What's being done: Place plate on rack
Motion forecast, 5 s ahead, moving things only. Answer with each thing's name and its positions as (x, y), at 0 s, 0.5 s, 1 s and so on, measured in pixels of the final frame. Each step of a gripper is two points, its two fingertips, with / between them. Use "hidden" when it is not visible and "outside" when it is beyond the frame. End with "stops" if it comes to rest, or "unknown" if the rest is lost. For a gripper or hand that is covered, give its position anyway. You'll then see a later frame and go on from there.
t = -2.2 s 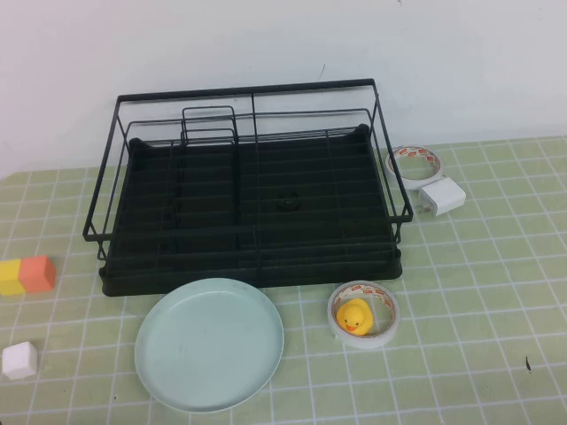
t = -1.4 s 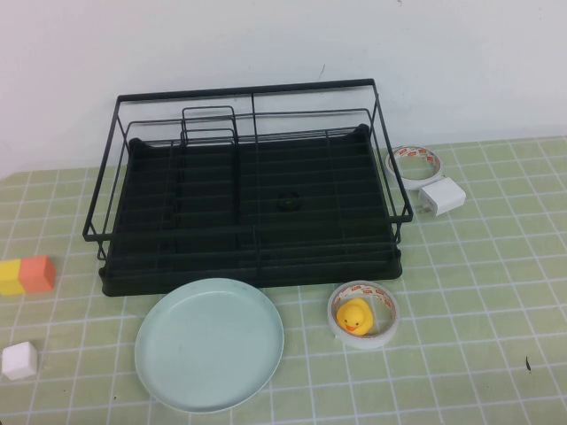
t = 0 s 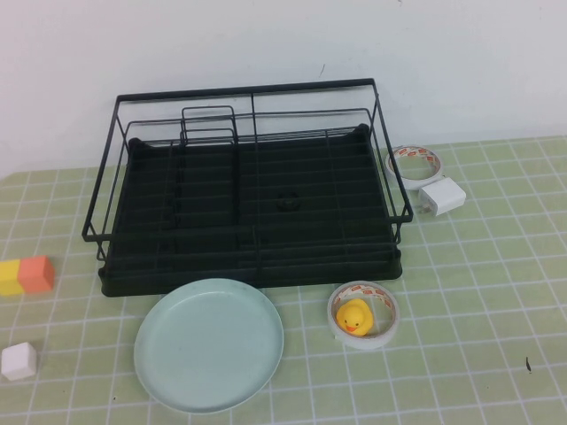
light blue plate: (209, 345) (209, 345) (209, 345) (209, 345) (209, 345) (207, 346) (204, 355) (200, 383) (198, 356) (196, 328) (189, 302)
white tape roll: (363, 314) (363, 314) (363, 314) (363, 314) (363, 315) (359, 317) (352, 319) stops
yellow rubber duck: (354, 317) (354, 317) (354, 317) (354, 317) (355, 318) (350, 320) (343, 321) (341, 321) (343, 321) stops
robot's left gripper: outside outside (49, 350)/(49, 350) (53, 344)/(53, 344) (60, 342)/(60, 342) (63, 346)/(63, 346) (70, 348)/(70, 348) (85, 345)/(85, 345) (93, 317)/(127, 294) (80, 300)/(115, 275) (82, 302)/(120, 282)
robot's right gripper: outside outside (551, 339)/(551, 339) (335, 334)/(336, 334) (273, 331)/(294, 325) (267, 342)/(288, 337) (257, 345)/(273, 341) (261, 349)/(261, 348) (254, 274)/(255, 273) (255, 231)/(256, 231) (273, 208)/(274, 207)

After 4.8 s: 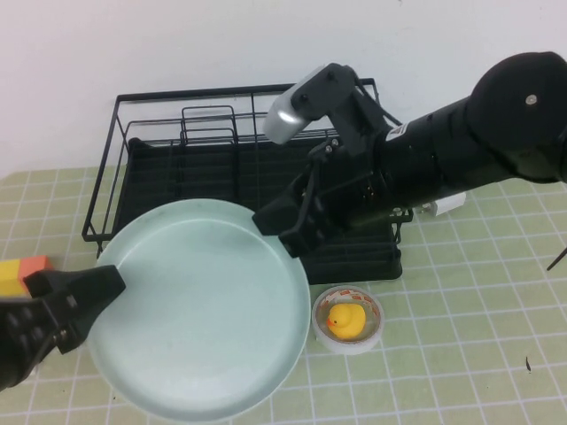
light blue plate: (198, 310) (177, 288) (171, 246) (182, 176) (216, 95) (215, 113) (217, 143) (206, 146) (211, 145) stops
robot's left gripper: (81, 300)/(116, 276) (84, 301)/(122, 285) (96, 248)/(106, 251) (107, 155)/(116, 165) (165, 48)/(171, 57) (184, 80)/(188, 88) (186, 107)/(191, 116) (162, 60)/(180, 80) outside (15, 168)/(15, 168) (42, 288)/(42, 288)
robot's right gripper: (263, 221)/(264, 220) (242, 203)/(242, 203) (235, 197)/(252, 173) (324, 105)/(349, 68) (422, 226)/(422, 225) (439, 270)/(439, 269) (441, 272)/(441, 272) (461, 260)/(461, 260) outside outside outside

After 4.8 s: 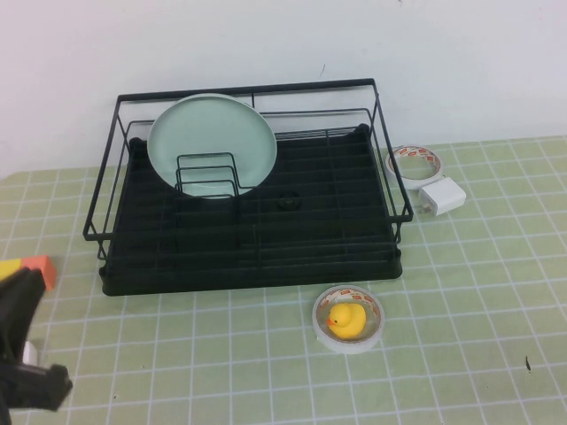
robot's left gripper: (30, 275)/(31, 275) (48, 289)/(48, 289) (4, 281)/(4, 281) outside outside outside outside outside stops

